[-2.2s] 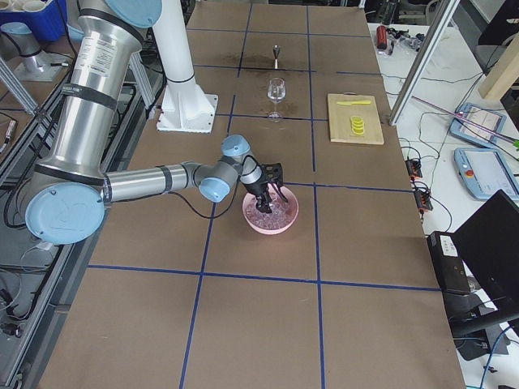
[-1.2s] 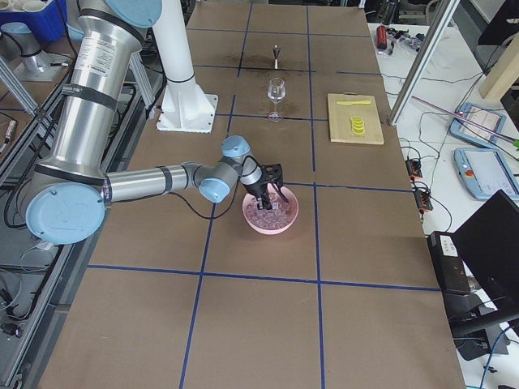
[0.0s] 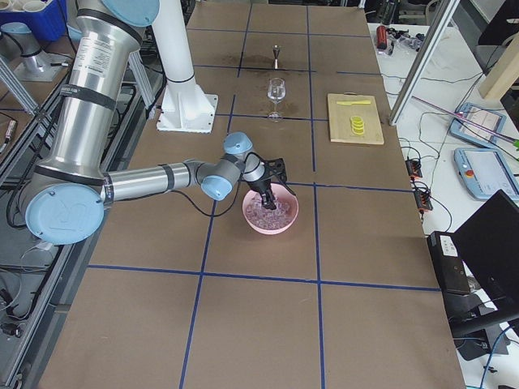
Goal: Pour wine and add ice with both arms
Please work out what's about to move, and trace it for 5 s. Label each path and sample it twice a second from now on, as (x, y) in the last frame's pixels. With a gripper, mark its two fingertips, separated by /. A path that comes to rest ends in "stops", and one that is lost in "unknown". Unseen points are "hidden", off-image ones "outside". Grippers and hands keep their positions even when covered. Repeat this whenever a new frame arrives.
clear ice cube: (275, 209) (275, 209) (275, 209) (275, 209) (275, 209) (275, 209) (274, 208) (280, 195) (295, 162) (299, 131) (291, 101)
robot's right gripper: (273, 201)/(274, 210) (275, 200)/(276, 208) (275, 202)/(277, 210) (276, 203)/(277, 211) (277, 202)/(278, 210) (277, 204)/(278, 211) (277, 205)/(278, 209) (280, 198)/(281, 203) (294, 164)/(296, 168) (306, 120)/(307, 124) (293, 89)/(293, 92)

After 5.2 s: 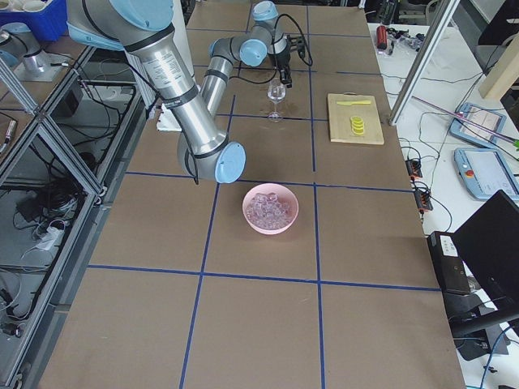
clear ice cube: (287, 87) (280, 81) (276, 78) (276, 79) (276, 86) (277, 95) stops
robot's right gripper: (288, 84)/(288, 87) (280, 76)/(280, 79) (276, 76)/(276, 78) (277, 73)/(276, 79) (279, 72)/(279, 83) (287, 89)/(289, 101) (290, 130)/(297, 144) (285, 201)/(294, 222) (265, 248)/(268, 275) (260, 241)/(262, 268) (255, 244)/(255, 272)

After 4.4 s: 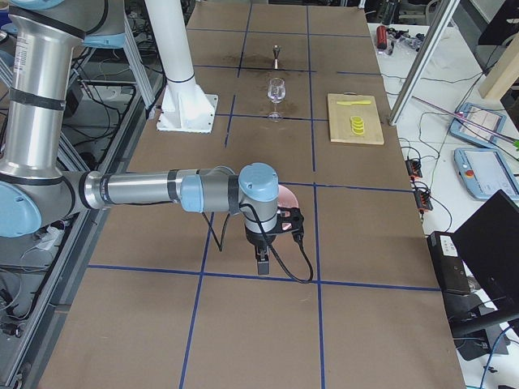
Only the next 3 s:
robot's right gripper: (261, 244)/(264, 272) (256, 241)/(256, 269) (253, 248)/(253, 276) stops

